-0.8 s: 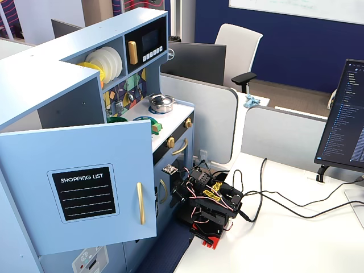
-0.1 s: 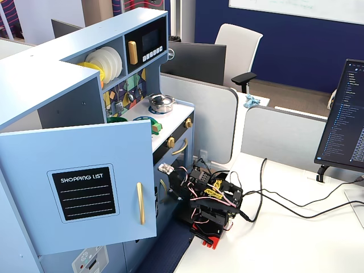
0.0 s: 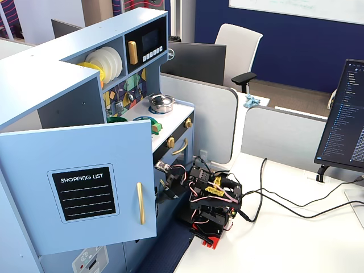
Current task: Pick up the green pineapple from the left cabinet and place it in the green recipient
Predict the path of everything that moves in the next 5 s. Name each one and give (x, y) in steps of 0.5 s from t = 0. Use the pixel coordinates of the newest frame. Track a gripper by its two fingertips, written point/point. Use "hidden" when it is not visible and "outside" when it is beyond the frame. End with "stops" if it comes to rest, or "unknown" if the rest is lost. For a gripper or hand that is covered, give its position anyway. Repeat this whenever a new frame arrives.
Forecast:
green toy pineapple: hidden hidden hidden hidden hidden hidden hidden hidden hidden (140, 117) (124, 114)
black robot gripper: (156, 203)/(156, 200) (143, 201)/(142, 196) (130, 200)/(129, 192) (122, 198)/(122, 188) (114, 197)/(114, 183) (107, 194)/(108, 182) (101, 190)/(101, 182) (113, 185)/(114, 179) (131, 165)/(133, 158) (134, 132)/(138, 126) (117, 122)/(121, 117)

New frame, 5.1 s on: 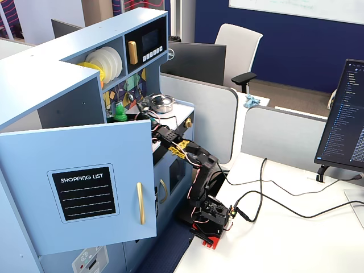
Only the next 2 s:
black robot gripper: (113, 121)/(117, 116) (113, 122)/(118, 114) (135, 151)/(139, 143) (156, 182)/(158, 177) (167, 203)/(168, 201)

